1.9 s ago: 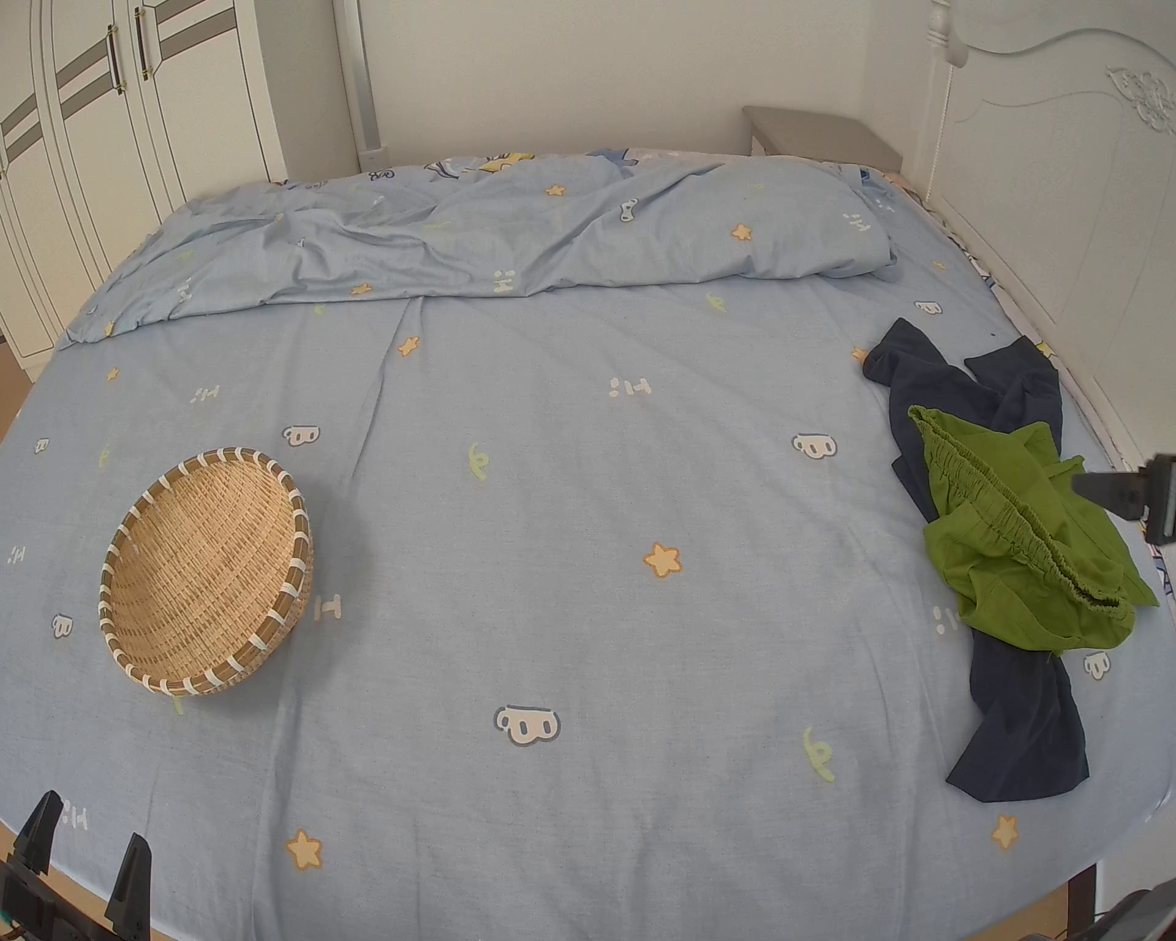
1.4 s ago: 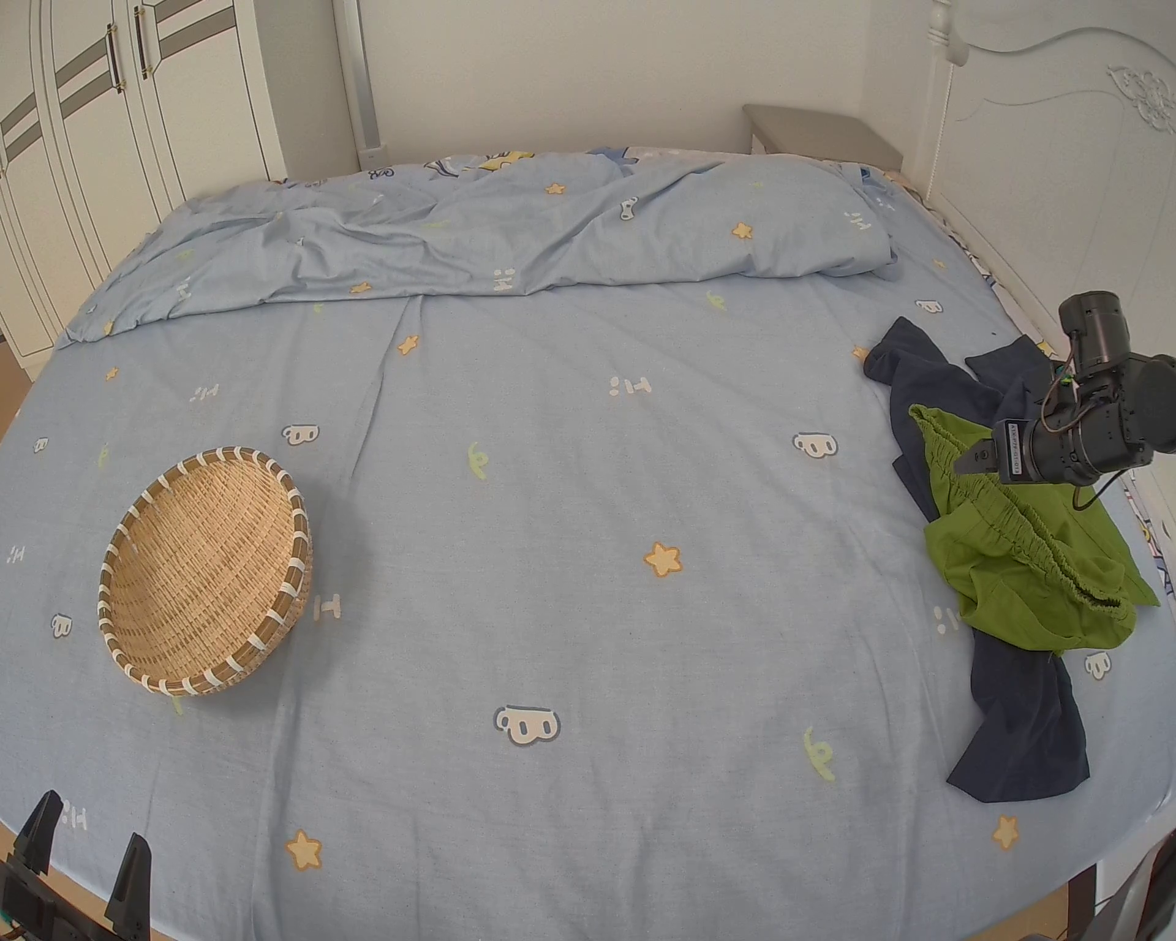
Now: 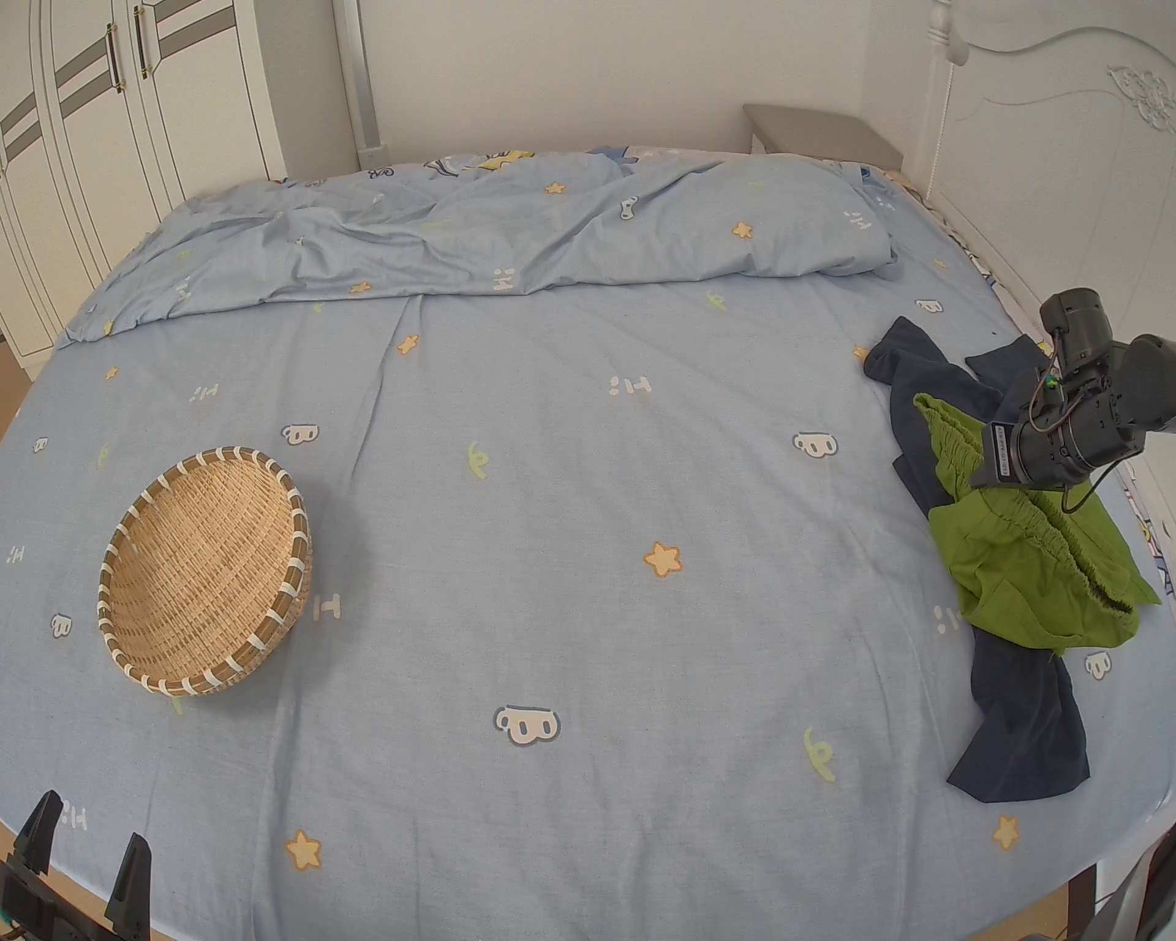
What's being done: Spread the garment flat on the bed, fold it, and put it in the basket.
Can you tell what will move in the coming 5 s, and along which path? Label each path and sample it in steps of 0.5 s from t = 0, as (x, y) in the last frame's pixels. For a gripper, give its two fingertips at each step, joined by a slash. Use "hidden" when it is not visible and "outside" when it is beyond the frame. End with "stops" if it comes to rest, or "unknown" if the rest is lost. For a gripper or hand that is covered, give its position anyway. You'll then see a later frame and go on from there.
green drawstring shorts: (1033, 529) (1007, 531) (853, 542) (684, 647) (654, 673) (625, 699) stops
robot's left gripper: (52, 788)/(133, 832) (52, 788)/(133, 832) (52, 788)/(133, 832) (52, 788)/(133, 832) (52, 788)/(133, 832) (52, 788)/(133, 832) (52, 787)/(135, 834) (49, 782)/(137, 836) outside/(39, 774) (244, 770)/(290, 831) (359, 848)/(407, 897)
robot's right gripper: (967, 483)/(975, 483) (921, 418)/(932, 423) (756, 323)/(770, 337) (527, 429)/(545, 436) (437, 530)/(521, 541) (445, 598)/(573, 598) (729, 547)/(806, 580) (840, 581)/(893, 604) (844, 582)/(897, 606) (840, 593)/(893, 614) (840, 604)/(893, 617)

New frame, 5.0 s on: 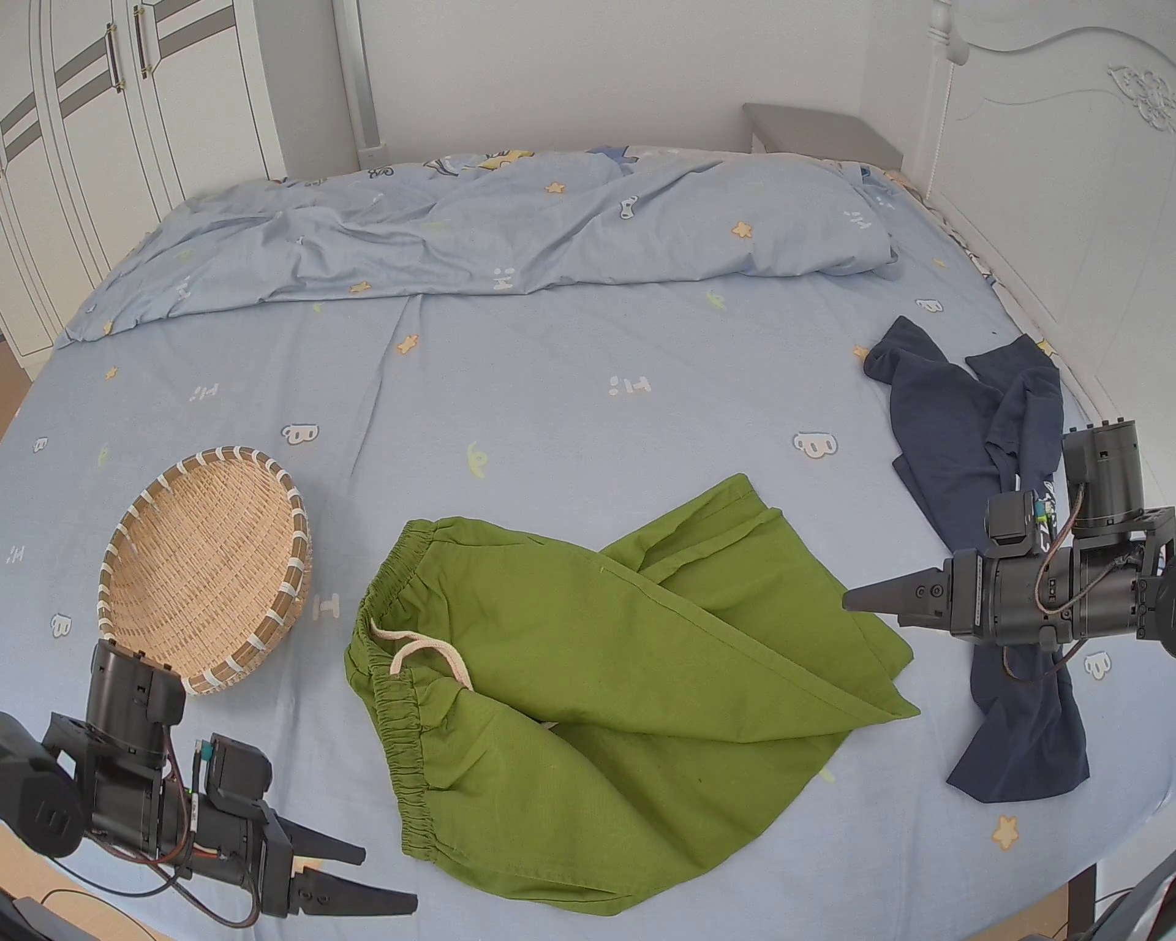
green drawstring shorts: (619, 704) (619, 704) (619, 704) (619, 704) (618, 705) (608, 710) (590, 715) (577, 719) stops
robot's left gripper: (359, 848)/(407, 897) (388, 822)/(412, 843) (402, 816)/(426, 834) (416, 826)/(441, 843) (430, 843)/(433, 845) (388, 879)/(391, 880) (350, 901)/(352, 900) (329, 898)/(333, 898) stops
robot's right gripper: (840, 604)/(893, 617) (841, 603)/(894, 615) (841, 602)/(893, 612) (842, 603)/(893, 612) (841, 604)/(893, 613) (848, 642)/(901, 638) (869, 732)/(930, 696) (821, 718)/(883, 674) (795, 749)/(849, 706) (814, 734)/(818, 731) (803, 534)/(807, 532)

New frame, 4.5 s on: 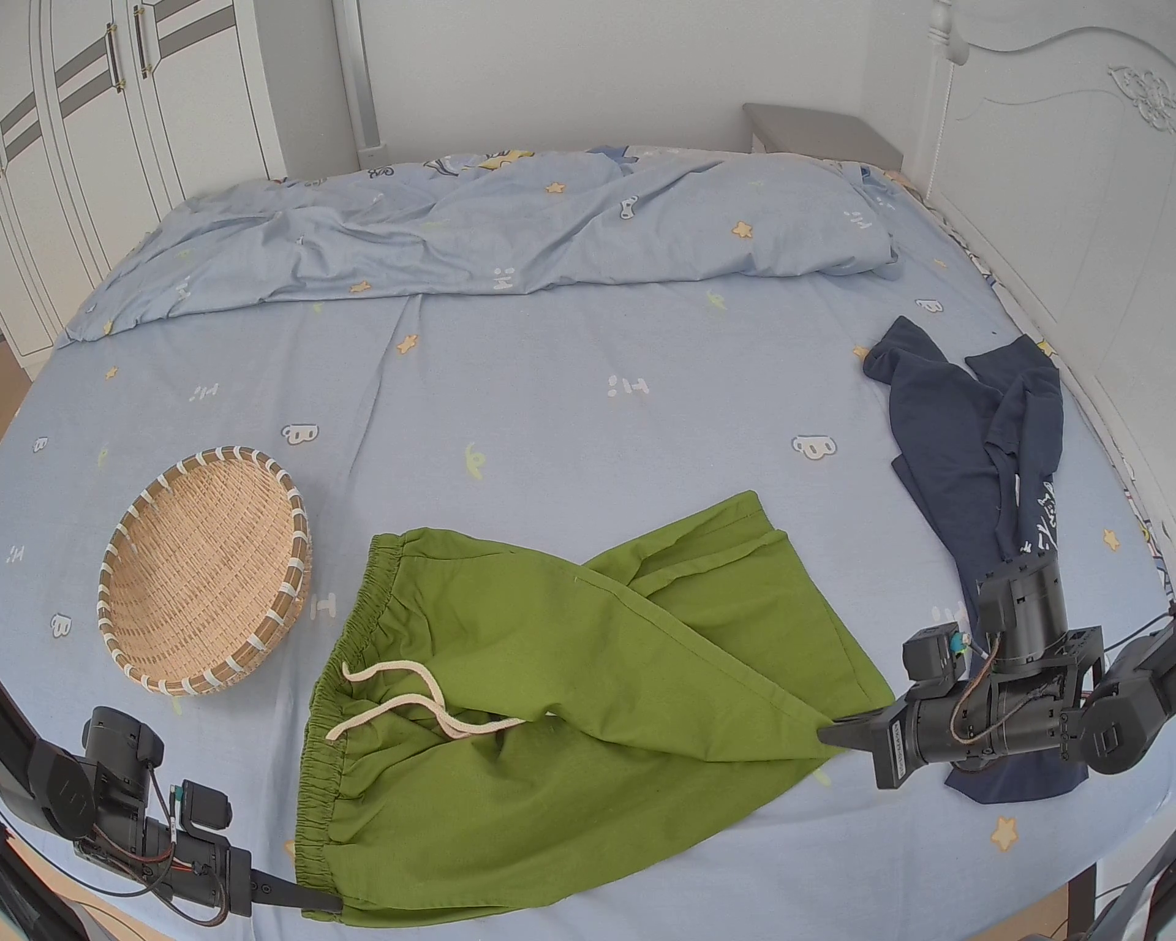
green drawstring shorts: (577, 719) (577, 713) (590, 689) (584, 697) (584, 696) (584, 695) (584, 695) (584, 695) (586, 697) (594, 713) (600, 729)
robot's left gripper: (330, 898)/(333, 898) (331, 902)/(335, 902) (330, 901)/(333, 901) (329, 896)/(333, 897) (332, 883)/(335, 884) (338, 869)/(341, 869) (340, 871)/(343, 872) (339, 871)/(342, 871) (331, 864)/(333, 864) (324, 895)/(326, 892) (298, 860)/(302, 857)
robot's right gripper: (814, 734)/(818, 731) (803, 534)/(807, 532) (768, 337)/(805, 335) (761, 363)/(829, 368) (838, 541)/(886, 550) (858, 693)/(891, 690) (851, 699)/(883, 699) (840, 694)/(866, 698) (858, 700)/(861, 701) (879, 777)/(882, 777) (897, 840)/(900, 839)

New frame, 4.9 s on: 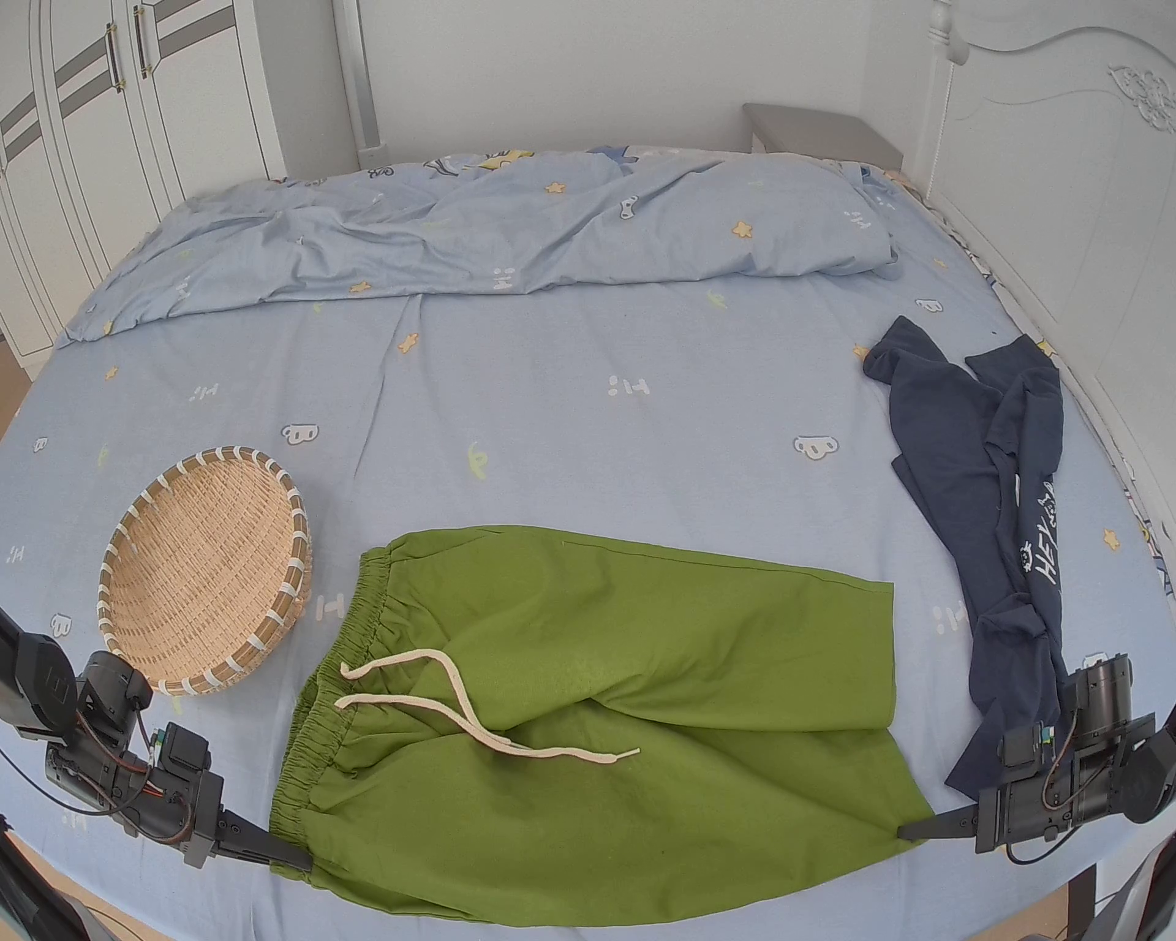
round wicker basket: (206, 570) (206, 570) (206, 570) (206, 570) (206, 570) (206, 570) (206, 570) (203, 570) (183, 557) stops
robot's left gripper: (301, 857)/(304, 854) (298, 872)/(302, 871) (300, 891)/(305, 891) (287, 893)/(316, 893) (266, 886)/(320, 884) (217, 757)/(265, 760) (344, 580)/(402, 551) (373, 582)/(435, 540) (326, 575)/(382, 529) (358, 576)/(414, 535) (371, 574)/(407, 548)
robot's right gripper: (895, 833)/(898, 832) (915, 845)/(918, 845) (911, 860)/(915, 859) (903, 863)/(924, 859) (899, 840)/(937, 828) (920, 722)/(959, 703) (911, 562)/(950, 554) (885, 559)/(927, 553) stops

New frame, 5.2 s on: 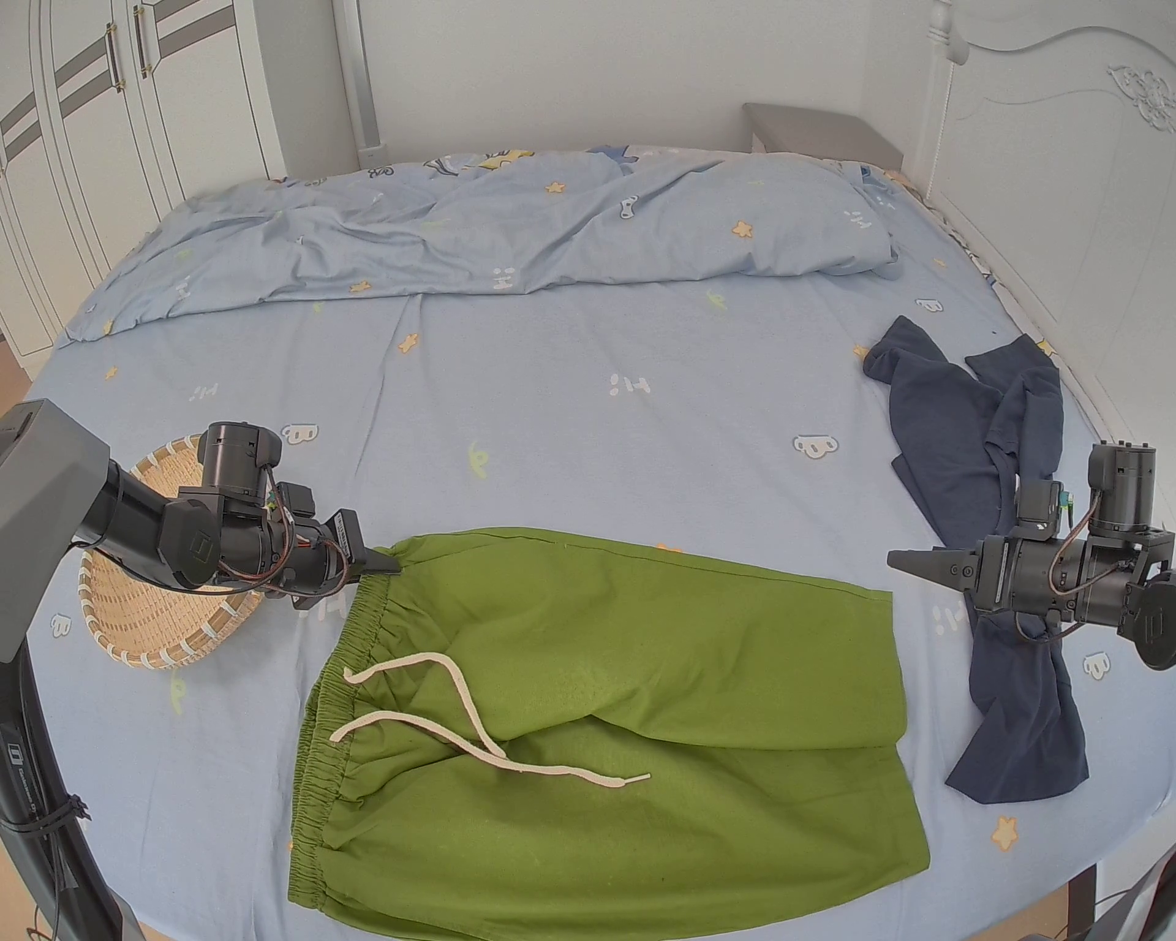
green drawstring shorts: (606, 739) (599, 735) (597, 733) (597, 733) (601, 722) (605, 704) (601, 708) stops
robot's left gripper: (384, 565)/(389, 561) (368, 553)/(374, 548) (364, 545)/(370, 540) (365, 546)/(370, 541) (362, 542)/(368, 537) (353, 532)/(359, 527) stops
robot's right gripper: (885, 561)/(927, 556) (865, 576)/(908, 588) (833, 585)/(877, 597) (825, 600)/(862, 609) (852, 580)/(855, 581) (860, 539)/(864, 539) (850, 583)/(883, 584) (832, 561)/(881, 568) (837, 542)/(877, 560) (822, 548)/(862, 565) (844, 562)/(847, 563)

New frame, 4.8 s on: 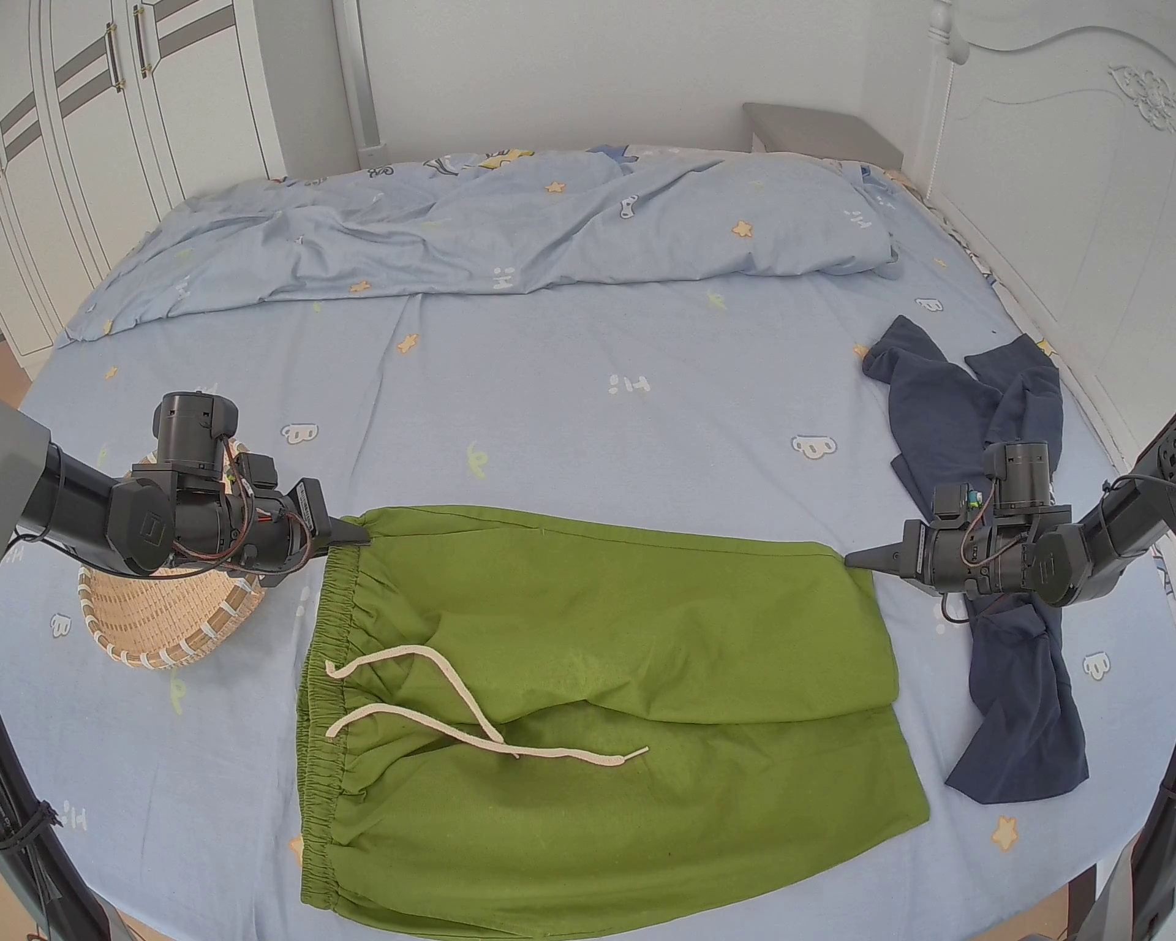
green drawstring shorts: (597, 713) (599, 712) (603, 695) (609, 654) (603, 634) (594, 627) (587, 648) (586, 655) (583, 675) (587, 674) (592, 662)
robot's left gripper: (355, 536)/(361, 531) (352, 535)/(358, 530) (347, 526)/(353, 521) (334, 493)/(340, 488) (317, 436)/(323, 431) (319, 435)/(325, 431) (322, 441)/(328, 437) (325, 446)/(330, 442) (325, 448)/(331, 444) stops
robot's right gripper: (841, 561)/(847, 564) (848, 554)/(852, 556) (873, 470)/(876, 472) (885, 352)/(888, 355) (841, 323)/(845, 325) (798, 377)/(802, 377) (779, 475)/(784, 476) (784, 489)/(789, 489) (801, 595)/(806, 596) (815, 623)/(822, 624) (900, 661)/(907, 664)

